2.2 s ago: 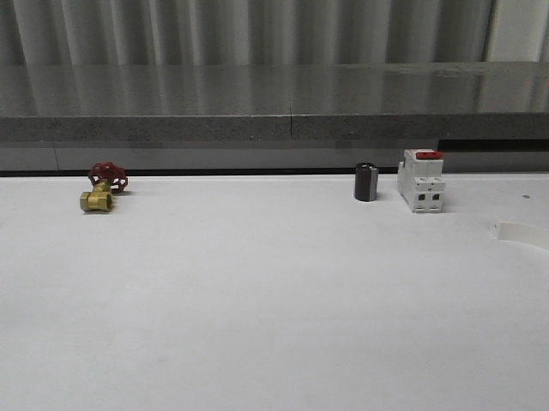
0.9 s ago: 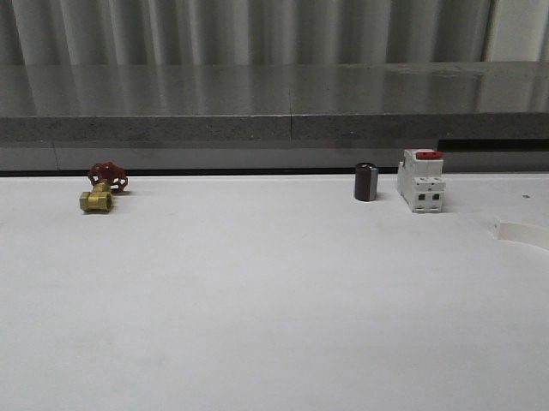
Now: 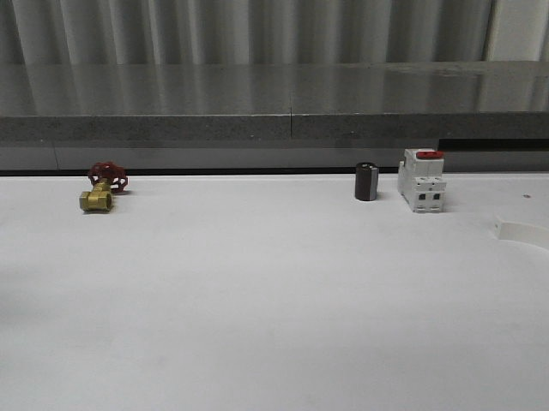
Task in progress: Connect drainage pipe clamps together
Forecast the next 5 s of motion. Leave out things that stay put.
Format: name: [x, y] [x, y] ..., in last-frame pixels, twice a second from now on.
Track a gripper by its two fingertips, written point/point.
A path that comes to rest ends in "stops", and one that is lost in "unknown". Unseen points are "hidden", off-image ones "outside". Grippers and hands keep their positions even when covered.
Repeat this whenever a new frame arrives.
white half-ring pipe clamp: hidden hidden hidden hidden hidden [74, 160] [205, 223] [207, 241] [208, 258] stops
robot's left gripper: outside outside outside outside outside [50, 159]/[66, 156] [168, 233]/[183, 231] [170, 269]/[185, 266] [156, 268]/[210, 256] [131, 163]/[190, 160] outside

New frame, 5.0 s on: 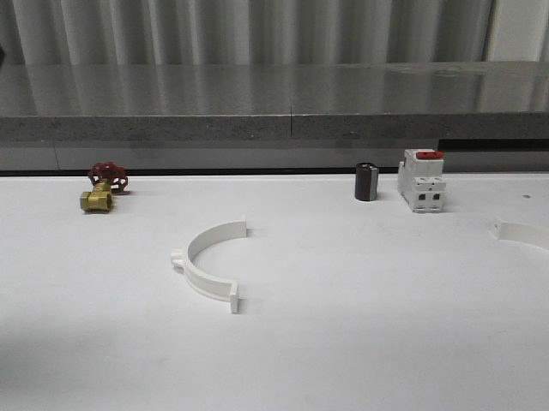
white half-ring pipe clamp: [544, 253] [544, 253] [544, 253] [544, 253] [544, 253] [544, 253] [544, 253] [544, 253] [544, 253] [540, 255] [501, 234]

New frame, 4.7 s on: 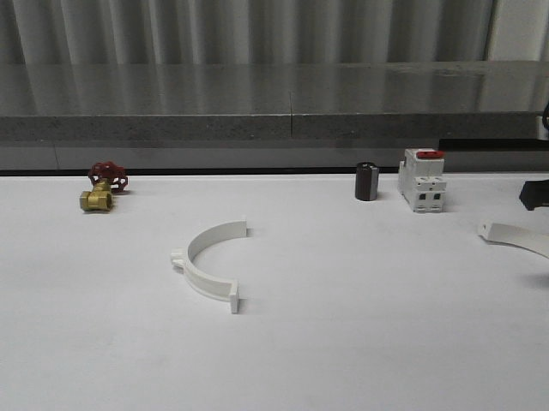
white half-ring pipe clamp: [537, 256] [476, 219] [398, 217] [322, 234] [305, 242] [287, 249] [274, 256] stops
robot's right gripper: outside outside [411, 205]/[432, 209] [331, 239]/[351, 242] [312, 251]/[331, 254] [303, 257]/[323, 260] [292, 257]/[310, 261] [283, 257]/[317, 264] [280, 234]/[316, 238] [335, 105]/[374, 107] outside

